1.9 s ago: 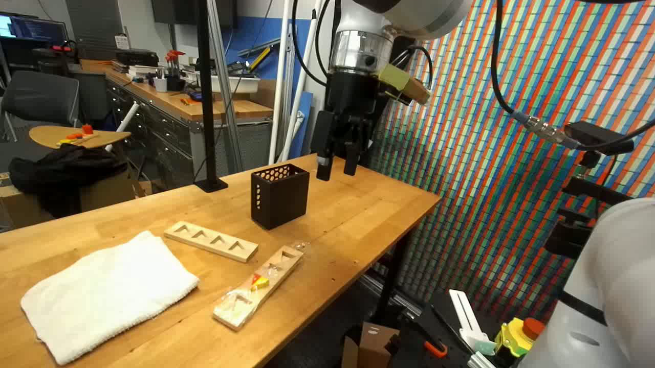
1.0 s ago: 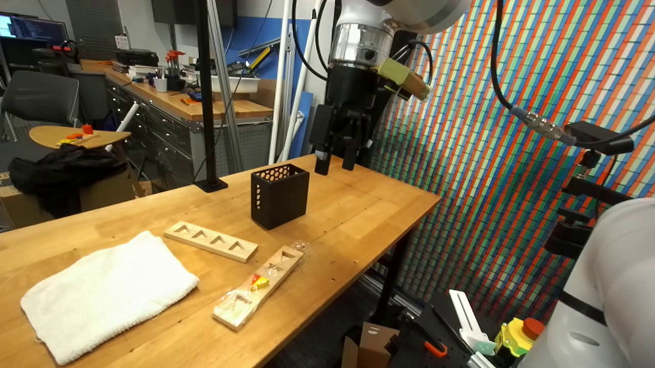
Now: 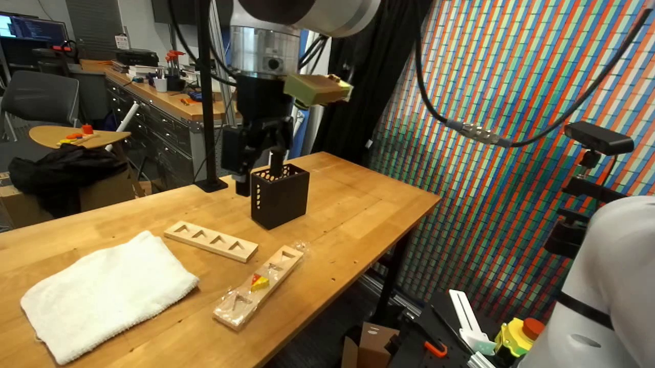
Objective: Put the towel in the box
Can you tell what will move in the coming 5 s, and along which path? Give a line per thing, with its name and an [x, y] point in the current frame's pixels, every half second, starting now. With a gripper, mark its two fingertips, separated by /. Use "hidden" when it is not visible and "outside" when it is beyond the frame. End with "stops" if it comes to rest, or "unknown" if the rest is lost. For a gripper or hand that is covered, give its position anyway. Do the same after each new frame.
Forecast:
white towel: [107, 293] [107, 293] [107, 293] [107, 293] [107, 293] [106, 293] [102, 291] [100, 286] [112, 260] [170, 203] [231, 161]
gripper: [275, 175]/[246, 193] [204, 174]/[168, 199] [149, 195]/[104, 224] [127, 231]/[81, 264] [130, 253]/[88, 285] [134, 270]/[95, 302] [117, 283]/[98, 298] [96, 282]/[93, 284] [102, 256]/[102, 256] [166, 194]/[166, 194] [233, 149]/[233, 149]

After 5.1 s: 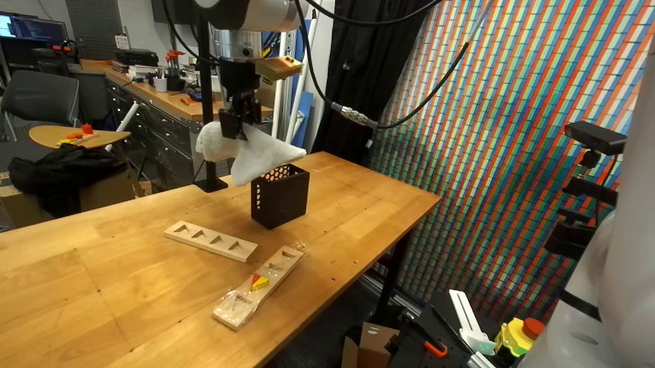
white towel: [247, 151] [272, 146] [276, 154] [279, 168] [281, 175] [280, 176] [275, 175] stops
gripper: [244, 144]/[244, 144] [270, 141]/[270, 141] [273, 147]/[273, 147] [276, 165]/[276, 165] [280, 177]/[280, 177] [274, 184]/[274, 184] [269, 184]/[269, 184] [268, 172]/[260, 175] [267, 159]/[251, 165] [261, 163]/[254, 165] [264, 160]/[264, 160]

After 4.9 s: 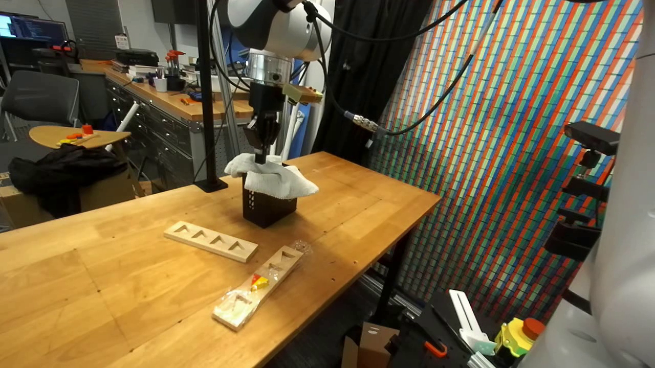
gripper: [261, 163]/[261, 163] [268, 156]/[267, 156] [268, 157]/[268, 157] [274, 159]/[273, 159] [266, 168]/[266, 168] [262, 178]/[262, 178] [263, 185]/[263, 185] [265, 196]/[265, 196] [265, 191]/[265, 191] [264, 160]/[264, 160] [276, 161]/[275, 161]

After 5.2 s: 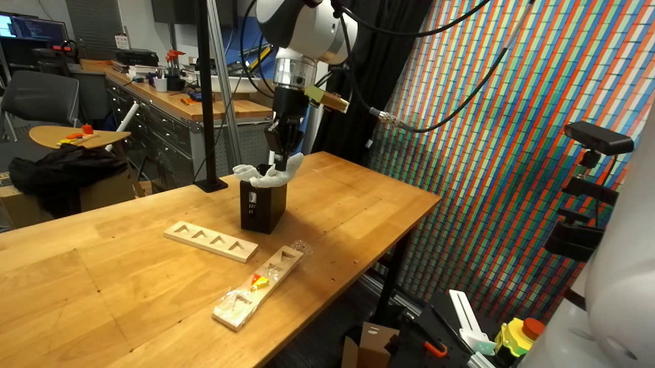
white towel: [267, 179] [263, 181] [264, 181] [264, 180] [262, 179] [261, 178] [262, 180] [261, 188] [261, 196] [257, 203] [255, 206]
gripper: [281, 170]/[281, 170] [291, 187]/[291, 187] [294, 190]/[294, 190] [295, 182]/[295, 182] [285, 174]/[285, 174] [274, 170]/[274, 170] [264, 167]/[264, 167] [264, 178]/[264, 178] [264, 196]/[263, 196] [260, 208]/[260, 208] [257, 214]/[257, 214]

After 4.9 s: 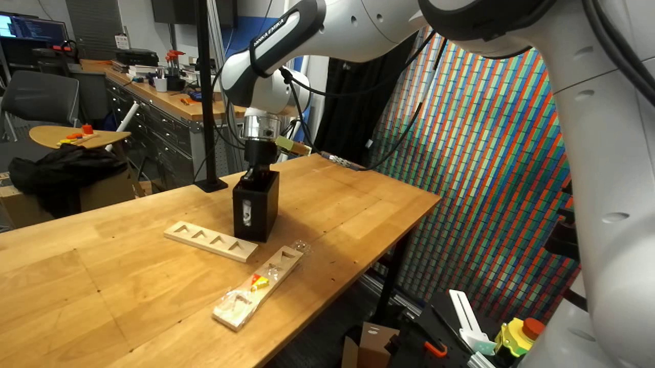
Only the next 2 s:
gripper: [257, 214]/[257, 214] [259, 202]/[259, 202] [264, 172]/[264, 172] [270, 156]/[270, 156] [270, 155]/[263, 156]

